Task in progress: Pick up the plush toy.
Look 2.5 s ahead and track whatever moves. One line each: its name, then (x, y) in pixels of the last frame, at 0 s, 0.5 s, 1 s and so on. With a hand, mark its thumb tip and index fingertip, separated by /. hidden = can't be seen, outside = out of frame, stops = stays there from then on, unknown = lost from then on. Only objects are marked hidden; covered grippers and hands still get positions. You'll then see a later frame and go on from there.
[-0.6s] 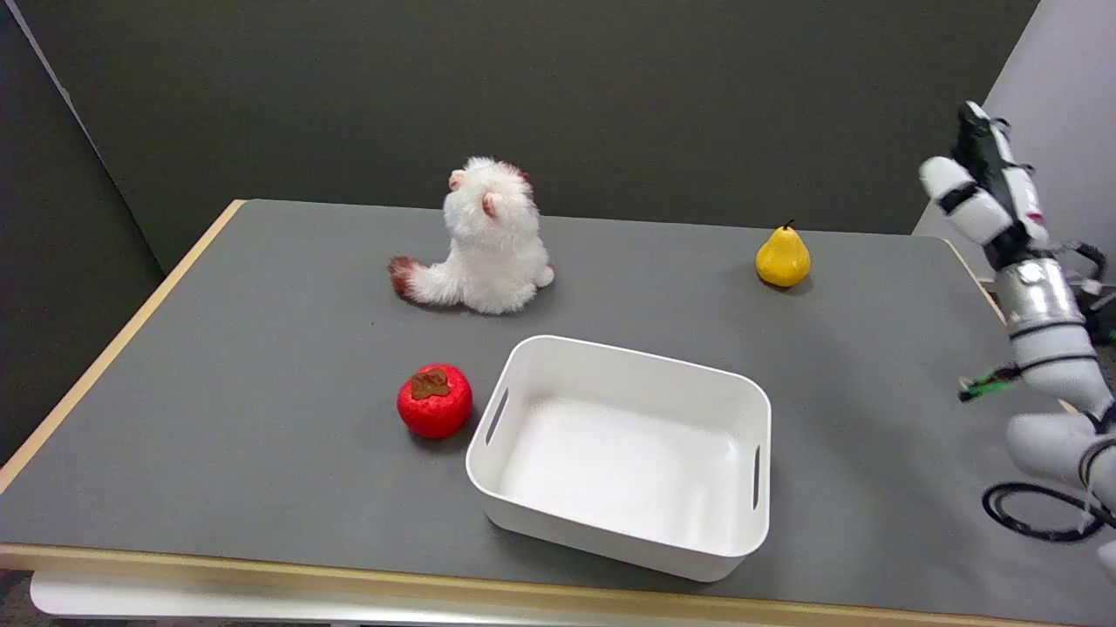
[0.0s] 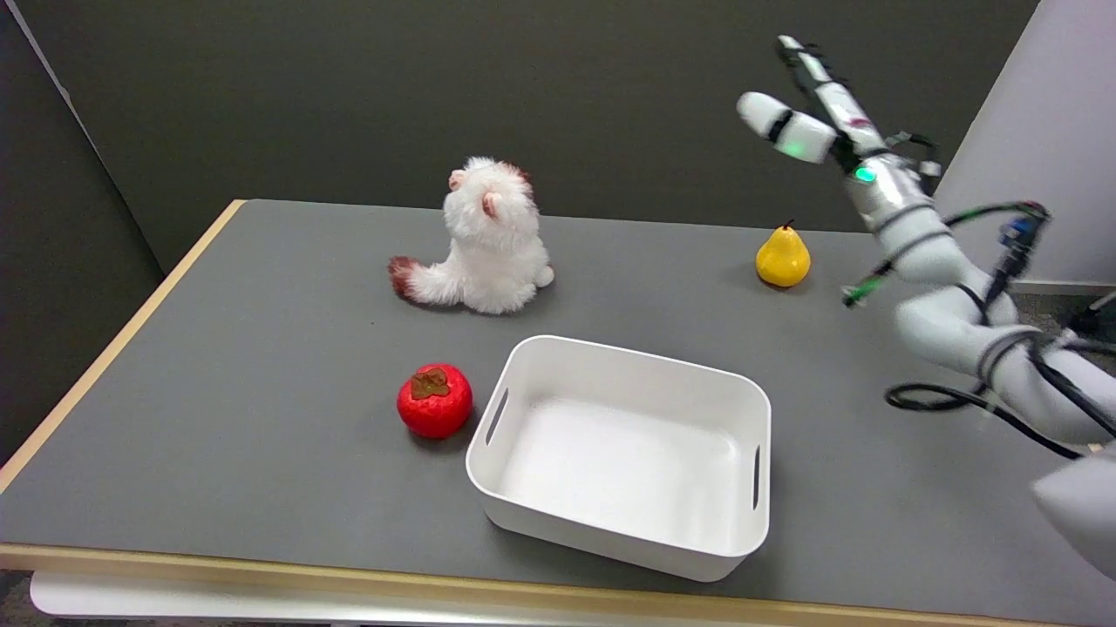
white plush cat: (483, 247) (483, 247) (483, 247) (480, 250) (471, 260) (466, 268)
robot hand: (745, 103)/(783, 38) (601, 116)/(636, 50) (504, 157)/(534, 90) (460, 212)/(484, 142) (455, 260)/(471, 180) (459, 286)/(469, 199)

